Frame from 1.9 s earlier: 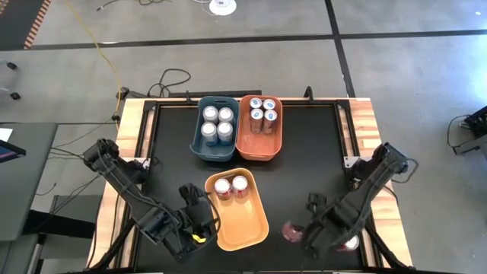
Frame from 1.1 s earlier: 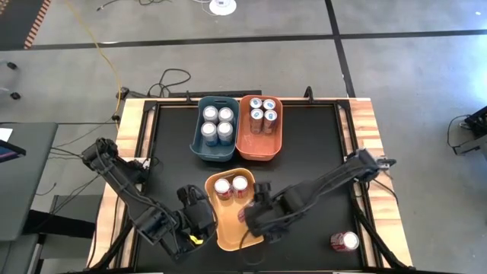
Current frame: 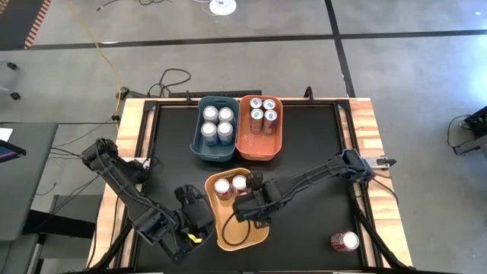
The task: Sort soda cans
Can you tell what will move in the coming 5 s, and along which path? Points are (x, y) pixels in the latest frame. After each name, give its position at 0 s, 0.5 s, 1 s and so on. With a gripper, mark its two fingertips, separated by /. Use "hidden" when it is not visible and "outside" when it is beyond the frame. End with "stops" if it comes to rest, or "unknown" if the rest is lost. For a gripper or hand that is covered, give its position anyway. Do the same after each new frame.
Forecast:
red soda can: (345, 241) hidden hidden (345, 241) (345, 241) (345, 241) (345, 241) (345, 241) (345, 241) (322, 238) (292, 225)
left gripper: (207, 196)/(215, 221) (210, 202)/(214, 229) (214, 208)/(213, 237) (233, 212)/(233, 241) (247, 213)/(249, 240) (252, 212)/(253, 238) (252, 212)/(253, 238) (251, 211)/(252, 237) (251, 211)/(252, 237) (252, 211)/(253, 238) (259, 207)/(259, 234)
right gripper: (238, 196)/(241, 214) (269, 208)/(268, 230) (300, 221)/(295, 247) (326, 231)/(320, 258) (335, 233)/(331, 260) (336, 231)/(334, 257) (342, 229)/(337, 255) (339, 233)/(336, 250) (340, 232)/(337, 250) (318, 229)/(315, 246) (290, 216)/(291, 234)

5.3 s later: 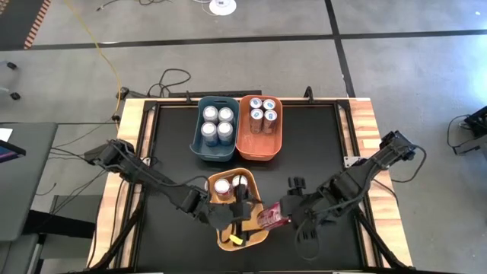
red soda can: (273, 216) (263, 215) (259, 213) (253, 215) (248, 217) (228, 208) (230, 204) (229, 205) (227, 207) stops
left gripper: (264, 202)/(263, 229) (270, 200)/(268, 227) (264, 203)/(263, 223) (257, 204)/(257, 225) (251, 205)/(251, 226) (226, 197)/(235, 215) (225, 194)/(235, 212) (219, 196)/(226, 218) (212, 200)/(215, 228) (207, 203)/(207, 233) (205, 205)/(202, 233)
right gripper: (272, 206)/(276, 225) (263, 205)/(267, 224) (259, 202)/(263, 225) (277, 194)/(279, 218) (295, 186)/(295, 212) (304, 192)/(302, 217) (299, 185)/(295, 209) (294, 191)/(289, 214) (289, 200)/(284, 222) (276, 202)/(273, 222) (250, 192)/(252, 210)

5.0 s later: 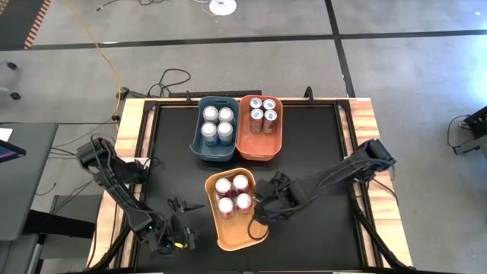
red soda can: (243, 204) (245, 204) (252, 204) (264, 206) (280, 205) (292, 194) (305, 183) (314, 173) (316, 166) (318, 160) (318, 160)
red soda can: (226, 208) (229, 209) (238, 212) (250, 215) (266, 215) (279, 202) (291, 189) (299, 179) (302, 172) (304, 167) (304, 167)
red soda can: (224, 189) (225, 191) (229, 196) (240, 200) (255, 201) (269, 187) (284, 174) (294, 164) (295, 158) (297, 153) (297, 153)
red soda can: (240, 186) (240, 186) (244, 187) (253, 189) (267, 188) (283, 177) (298, 166) (308, 157) (310, 152) (311, 147) (311, 147)
yellow plastic bin: (237, 209) (240, 209) (249, 211) (261, 213) (278, 211) (291, 200) (304, 188) (312, 178) (315, 172) (317, 167) (317, 167)
left gripper: (205, 205)/(202, 233) (205, 206)/(202, 233) (205, 206)/(202, 233) (205, 204)/(206, 228) (208, 200)/(213, 218) (211, 197)/(217, 215) (215, 194)/(220, 211) (217, 191)/(223, 208) (219, 188)/(224, 205) stops
right gripper: (250, 192)/(252, 210) (252, 194)/(256, 197) (259, 195)/(261, 197) (270, 196)/(273, 197) (286, 193)/(288, 195) (299, 183)/(302, 184) (313, 172)/(315, 174) (322, 163)/(324, 165) (324, 157)/(326, 158) (325, 155)/(328, 156) (325, 171)/(328, 173)

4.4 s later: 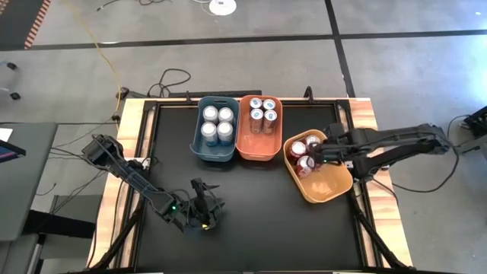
red soda can: (318, 160) (318, 160) (319, 160) (317, 154) (312, 138) (309, 126) (308, 124) stops
red soda can: (304, 167) (304, 167) (304, 167) (302, 160) (296, 141) (293, 126) (293, 123) stops
red soda can: (297, 153) (297, 153) (297, 153) (295, 146) (293, 127) (294, 113) (294, 110) stops
red soda can: (311, 147) (311, 147) (311, 147) (310, 141) (308, 125) (308, 113) (309, 110) stops
yellow plastic bin: (317, 167) (317, 167) (317, 167) (315, 161) (309, 144) (305, 130) (304, 126) stops
left gripper: (220, 186)/(224, 203) (221, 186)/(226, 203) (221, 186)/(227, 203) (222, 185)/(228, 203) (222, 184)/(228, 202) (222, 184)/(228, 201) (218, 177)/(224, 193) (215, 162)/(220, 174) (212, 157)/(218, 163) (210, 156)/(215, 162) (207, 155)/(213, 160)
right gripper: (325, 151)/(328, 153) (325, 168)/(328, 170) (325, 184)/(328, 186) (321, 188)/(323, 191) (308, 171)/(310, 174) (298, 157)/(300, 160) (298, 160)/(300, 163) (321, 135)/(323, 139) (323, 119)/(325, 123) stops

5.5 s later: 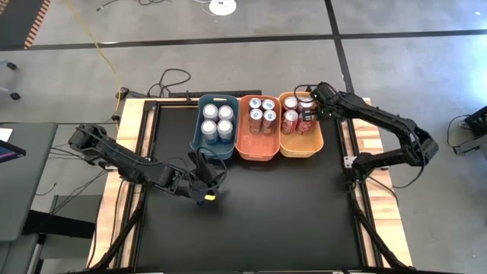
left gripper: (204, 155)/(210, 159) (201, 155)/(207, 159) (215, 158)/(221, 162) (237, 154)/(240, 158) (235, 153)/(239, 158) (222, 151)/(225, 161) (207, 149)/(209, 154) (196, 147)/(198, 149) (191, 148)/(192, 149) (185, 147)/(185, 149) (186, 149)/(186, 151)
right gripper: (320, 118)/(321, 121) (315, 117)/(316, 120) (314, 122)/(315, 125) (309, 128)/(310, 131) (312, 124)/(314, 127) (304, 138)/(304, 140) (301, 150)/(301, 152) (302, 157)/(302, 159) (303, 155)/(303, 157) (301, 156)/(301, 158) (299, 156)/(299, 158)

